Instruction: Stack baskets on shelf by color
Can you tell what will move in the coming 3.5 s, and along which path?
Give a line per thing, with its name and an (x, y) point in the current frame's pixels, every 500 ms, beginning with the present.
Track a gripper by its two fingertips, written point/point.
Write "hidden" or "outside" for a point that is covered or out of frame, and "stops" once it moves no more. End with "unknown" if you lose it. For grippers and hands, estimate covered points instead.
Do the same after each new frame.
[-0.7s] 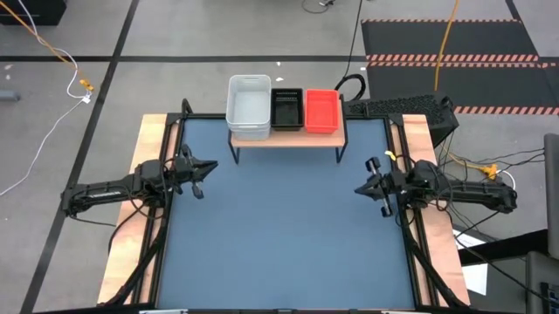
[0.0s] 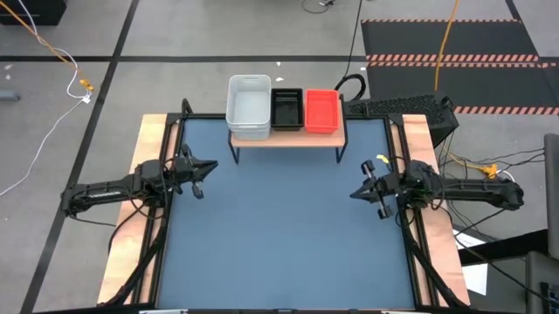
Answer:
robot's right gripper: (350, 198)/(350, 197) (361, 198)/(361, 197) (353, 181)/(353, 181) stops

